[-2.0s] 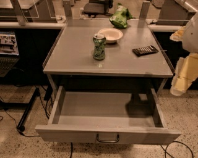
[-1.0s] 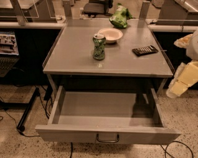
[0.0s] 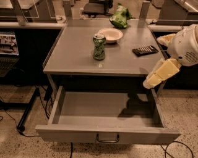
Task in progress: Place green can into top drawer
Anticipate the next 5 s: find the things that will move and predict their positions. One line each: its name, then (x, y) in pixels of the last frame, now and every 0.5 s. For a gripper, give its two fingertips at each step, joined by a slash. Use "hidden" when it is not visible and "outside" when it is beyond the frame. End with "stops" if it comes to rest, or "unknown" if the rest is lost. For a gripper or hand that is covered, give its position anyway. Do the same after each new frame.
robot gripper with yellow fingers: (146, 85)/(158, 39) (141, 83)/(156, 42) (130, 75)/(147, 39) (118, 70)/(134, 36) (107, 65)/(120, 32) (106, 66)/(117, 34) (101, 67)/(108, 38) (95, 63)/(103, 36) (92, 59)/(100, 35) (91, 57)/(98, 36) (91, 55)/(97, 40)

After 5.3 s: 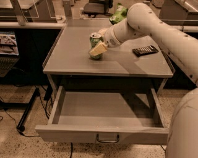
green soda can: (96, 46) (101, 46) (106, 53) (110, 64) (109, 74) (110, 81) (112, 91) (113, 95) (114, 98) (114, 98) (115, 99)
robot gripper with yellow fingers: (91, 53)/(96, 43) (95, 54)/(100, 42) (98, 60)/(104, 48) (100, 71)/(108, 59) (99, 81)/(107, 70) (100, 87)/(108, 77) (103, 95)/(110, 86) (104, 99)/(112, 90) (106, 101)/(112, 93) (106, 101)/(113, 93) (107, 100)/(114, 92)

